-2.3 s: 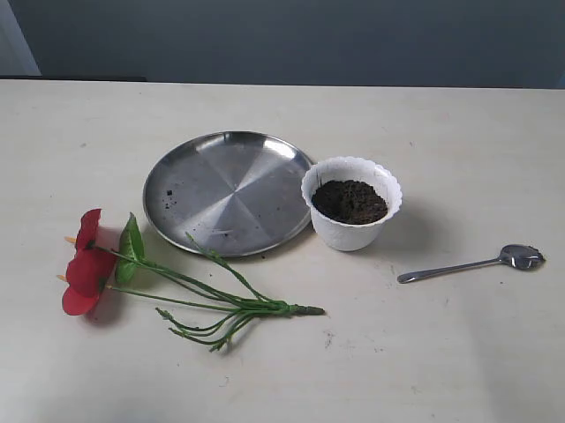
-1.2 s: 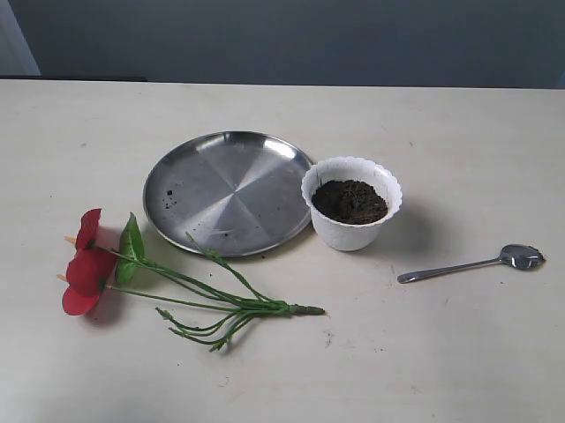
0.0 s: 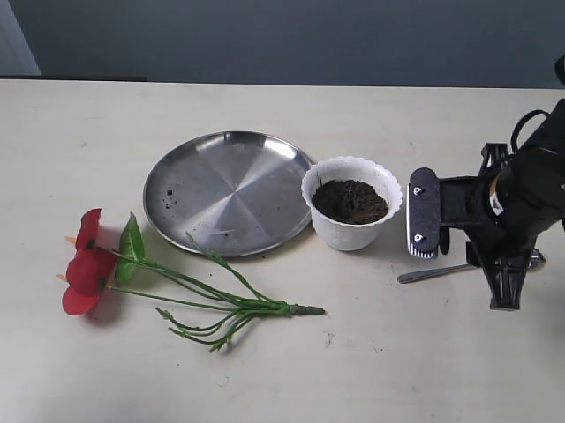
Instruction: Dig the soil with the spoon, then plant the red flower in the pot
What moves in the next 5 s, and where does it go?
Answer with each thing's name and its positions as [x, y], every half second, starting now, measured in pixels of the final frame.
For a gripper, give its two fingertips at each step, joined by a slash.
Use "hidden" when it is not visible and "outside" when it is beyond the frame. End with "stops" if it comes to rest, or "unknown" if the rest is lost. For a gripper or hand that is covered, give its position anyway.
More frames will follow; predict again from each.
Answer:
metal spoon: [477, 263] [477, 263] [477, 263] [477, 263] [477, 263] [477, 263] [477, 263] [485, 281] [477, 272] [484, 245] [494, 213]
robot's right gripper: [477, 261]/[473, 227] [455, 266]/[455, 249] [446, 245]/[453, 231] [529, 234]/[529, 234] [476, 245]/[476, 245] [466, 275]/[478, 250] [468, 280]/[466, 257] [467, 286]/[467, 283] [456, 276]/[457, 273] [439, 206]/[441, 203] [462, 218]/[463, 215]

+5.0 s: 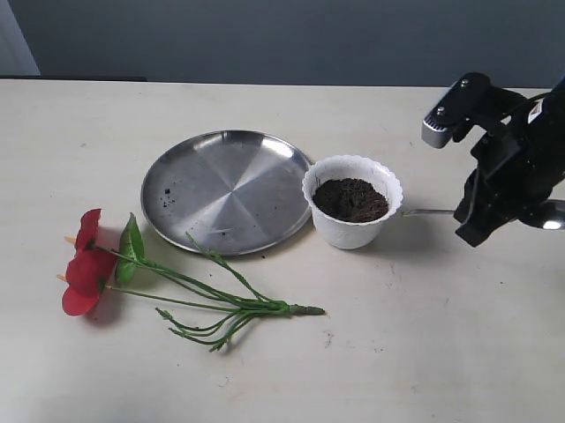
metal spoon: [494, 213] [474, 171] [453, 137] [373, 114] [377, 84] [381, 55] [418, 57] [491, 66] [483, 44] [376, 63] [338, 72]
robot's right gripper: [462, 218]/[463, 215] [481, 212]/[484, 209] [423, 118]/[427, 117] [342, 98]/[344, 96] [407, 70]/[410, 69] outside [393, 40]/[395, 38] [494, 67]/[498, 66] [460, 5]/[464, 4] [327, 37]/[330, 37] [304, 55]/[307, 55]

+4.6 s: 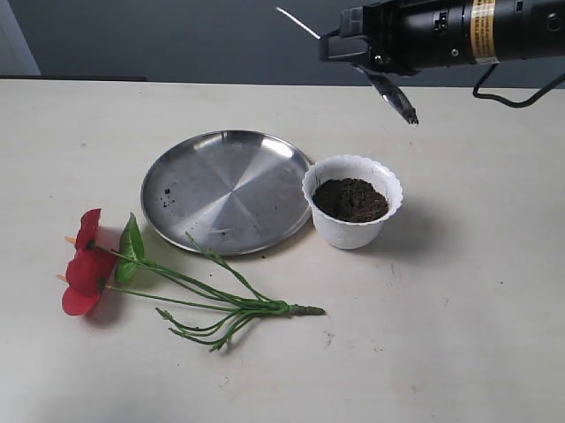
metal spoon: [353, 70] [335, 72] [402, 89] [383, 115] [344, 143] [341, 147] [326, 157] [321, 159] [321, 159] [328, 160] [300, 111]
robot's right gripper: [320, 47]/[323, 48] [305, 45]/[308, 45] [401, 8]/[404, 8] [326, 116]/[329, 116] [325, 135]/[328, 135] [333, 124]/[335, 124] [311, 134]/[313, 134] [316, 131]/[318, 130] [310, 139]/[312, 138] [317, 144]/[320, 144] [273, 101]/[275, 99]

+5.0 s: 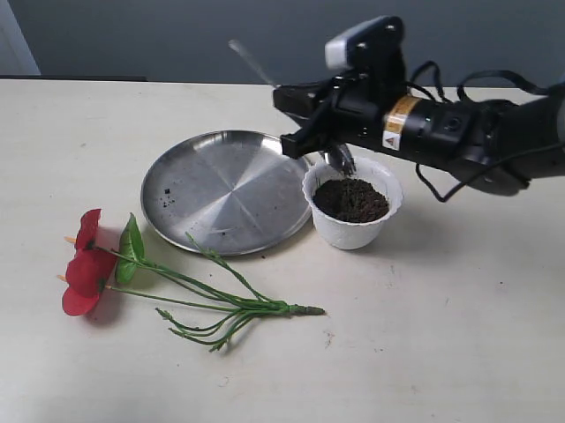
metal spoon: [300, 111] [221, 147] [224, 178] [223, 195] [226, 206] [232, 228] stops
robot's right gripper: [273, 101]/[275, 99] [197, 138]/[200, 136] [203, 170]/[205, 169] [206, 188]/[208, 187] [200, 193]/[203, 191] [167, 204]/[195, 186] [59, 259]/[61, 257] [14, 221]/[14, 221] [143, 181]/[143, 181] [204, 197]/[204, 197] [186, 244]/[186, 244]

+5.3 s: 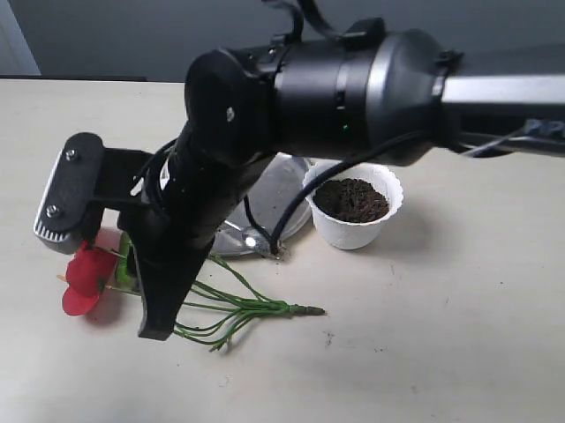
red flower with green stems: [175, 282] [175, 282] [176, 287] [175, 288] [132, 247] [190, 157] [334, 48] [338, 33] [334, 25] [334, 30] [351, 57]
robot's right gripper: [140, 291]/[146, 264] [148, 302]/[158, 262] [173, 315]/[184, 278] [189, 305]/[191, 300] [139, 276]/[140, 274] [62, 136]/[64, 135] [334, 29]/[337, 29] [346, 12]/[348, 12] [325, 22]/[327, 21] [320, 22]/[322, 21] [346, 58]/[347, 57]

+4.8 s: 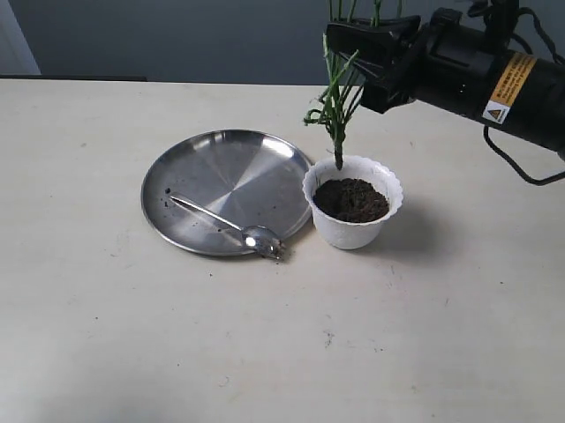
red flower with green stems: [348, 35] [356, 91] [350, 101] [362, 100] [365, 101] [368, 101] [329, 101] [301, 105] [297, 107] stops
robot's right gripper: [333, 30]/[335, 29] [347, 113]/[348, 112] [337, 138]/[338, 138] [350, 144]/[351, 143] [350, 147]/[351, 146] [350, 151]/[352, 150] [351, 202]/[371, 190] [355, 180]/[376, 169] [391, 161]/[399, 156] [462, 137]/[462, 136] [434, 237]/[434, 237]

